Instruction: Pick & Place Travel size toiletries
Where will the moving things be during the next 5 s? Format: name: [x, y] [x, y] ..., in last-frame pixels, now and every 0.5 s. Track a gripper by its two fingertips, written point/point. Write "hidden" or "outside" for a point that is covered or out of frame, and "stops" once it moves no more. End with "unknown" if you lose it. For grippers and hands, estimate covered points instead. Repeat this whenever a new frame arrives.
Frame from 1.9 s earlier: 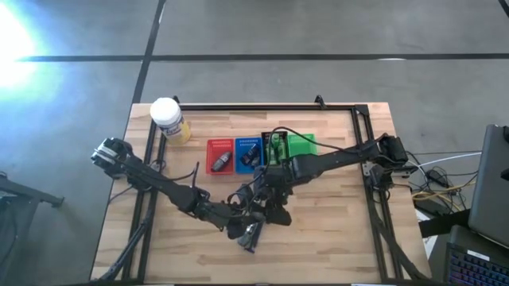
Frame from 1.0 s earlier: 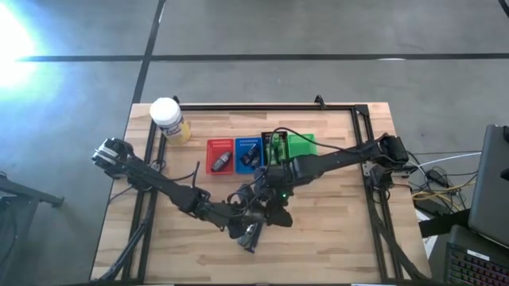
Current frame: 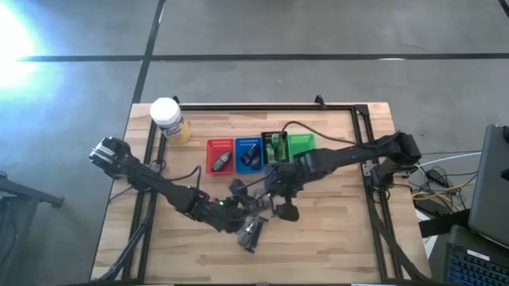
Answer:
gray toiletry bottle: [259, 205] [228, 164] [225, 161] [222, 158] [219, 156] [216, 154] [216, 154] [216, 154] hidden hidden [215, 155]
gray toiletry bottle: [255, 203] [255, 203] [255, 203] [255, 203] [255, 203] [255, 203] hidden hidden hidden hidden [226, 156]
robot's left gripper: [257, 200]/[254, 210] [224, 160]/[231, 170] [214, 147]/[222, 154] [212, 150]/[221, 156] [222, 160]/[232, 173] [244, 200]/[255, 213] [249, 198]/[261, 209] [251, 199]/[259, 207] [230, 161]/[239, 167] [219, 155]/[235, 161] [232, 204]/[243, 218]
robot's right gripper: [275, 216]/[272, 199] [288, 171]/[296, 153] [302, 170]/[311, 156] [303, 178]/[313, 163] [295, 196]/[302, 182] [297, 197]/[305, 182] [301, 201]/[308, 186] stops

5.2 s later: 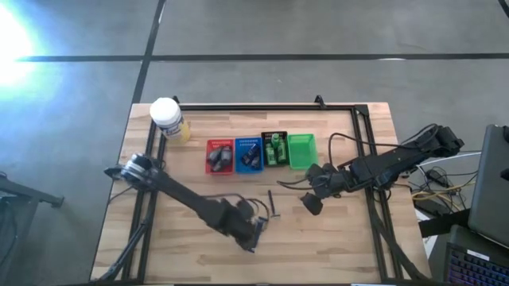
robot's left gripper: [235, 217]/[247, 232] [239, 226]/[248, 238] [230, 183]/[239, 191] [217, 160]/[227, 162] [212, 152]/[227, 156] [224, 157]/[239, 164] [222, 198]/[228, 214] [206, 193]/[210, 208] [200, 183]/[201, 198] [199, 179]/[201, 194] [201, 174]/[205, 188]
robot's right gripper: [301, 200]/[310, 186] [302, 200]/[309, 186] [301, 199]/[309, 185] [300, 198]/[310, 184] [300, 196]/[309, 183] [301, 199]/[310, 185] [283, 211]/[294, 200] [263, 210]/[276, 202] [269, 208]/[274, 205] [276, 199]/[277, 199] [298, 151]/[299, 151]

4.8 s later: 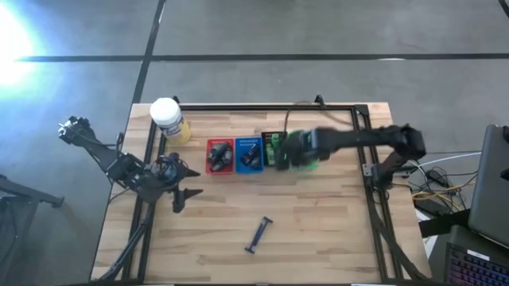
blue razor: [254, 238] [254, 238] [254, 238] [254, 238] [254, 238] [254, 238] [254, 238] [254, 237] [249, 233] [246, 233] [244, 233]
robot's left gripper: [200, 175]/[203, 190] [206, 172]/[211, 186] [212, 172]/[218, 185] [216, 186]/[220, 200] [221, 201]/[222, 216] [230, 210]/[232, 225] [246, 223]/[251, 237] [251, 221]/[258, 235] [246, 219]/[253, 232] [240, 220]/[247, 233] [233, 226]/[243, 237]
robot's right gripper: [294, 163]/[295, 163] [301, 151]/[302, 151] [299, 154]/[307, 153] [291, 167]/[304, 163] [279, 207]/[291, 206] [279, 215]/[293, 213] [293, 217]/[304, 214] [297, 221]/[308, 214] stops

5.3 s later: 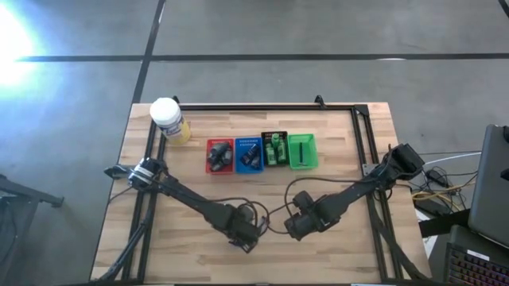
blue razor: [244, 233] [243, 230] [254, 225] [266, 216] [278, 207] [282, 204] [282, 203] [283, 198] [294, 170] [303, 148] [303, 150]
robot's left gripper: [235, 231]/[243, 238] [239, 229]/[241, 231] [261, 220]/[262, 222] [278, 202]/[278, 204] [283, 202]/[283, 204] [285, 201]/[285, 203] [285, 200]/[285, 202] [285, 194]/[285, 201] [266, 197]/[270, 212] [253, 205]/[257, 220] [244, 204]/[249, 219]
robot's right gripper: [299, 219]/[307, 214] [298, 216]/[306, 212] [297, 206]/[302, 202] [292, 203]/[293, 197] [289, 204]/[291, 190] [283, 198]/[285, 186] [281, 194]/[282, 187] [282, 188]/[282, 187] [300, 155]/[302, 154] [296, 145]/[298, 144] [294, 149]/[302, 145]

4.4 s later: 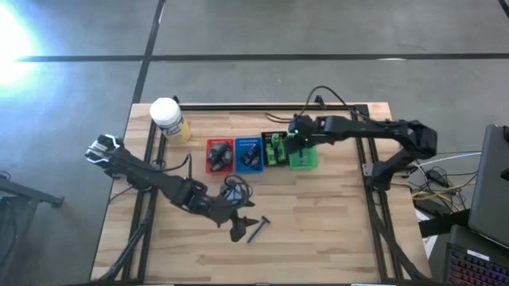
blue razor: [259, 229] hidden hidden hidden hidden [259, 229] [259, 229] [262, 226] [272, 212] [285, 190] [297, 168]
robot's left gripper: [255, 204]/[259, 220] [244, 203]/[250, 219] [250, 216]/[257, 229] [257, 222]/[262, 236] [252, 224]/[258, 237] [248, 235]/[253, 244] [248, 231]/[252, 238] [253, 232]/[253, 234] [261, 212]/[262, 213] [279, 187]/[279, 189] [289, 178]/[289, 179]
robot's right gripper: [296, 142]/[298, 141] [294, 150]/[300, 147] [304, 161]/[315, 154] [310, 175]/[323, 166] [311, 178]/[323, 170] [313, 178]/[323, 170] [313, 177]/[323, 170] [312, 179]/[322, 172] [306, 186]/[314, 178] [303, 194]/[305, 178] [298, 183]/[301, 166]

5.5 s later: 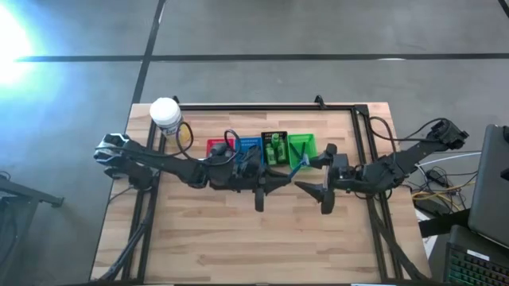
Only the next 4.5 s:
blue razor: [298, 168] [299, 169] [300, 170] [299, 166] [299, 164] hidden [304, 151] stops
robot's left gripper: [290, 177]/[290, 178] [289, 178]/[290, 179] [290, 179]/[291, 180] [289, 178]/[290, 181] [283, 175]/[288, 186] [263, 177]/[271, 189] [266, 167]/[272, 178] [266, 165]/[272, 177] [262, 173]/[268, 183] [257, 190]/[257, 203]
robot's right gripper: [295, 181]/[298, 161] [292, 181]/[293, 165] [291, 177]/[292, 168] [291, 173]/[291, 172] [294, 158]/[295, 156] [294, 146]/[296, 145] [295, 152]/[298, 151] [300, 147]/[307, 145] [309, 149]/[313, 144] [324, 176]/[324, 173]

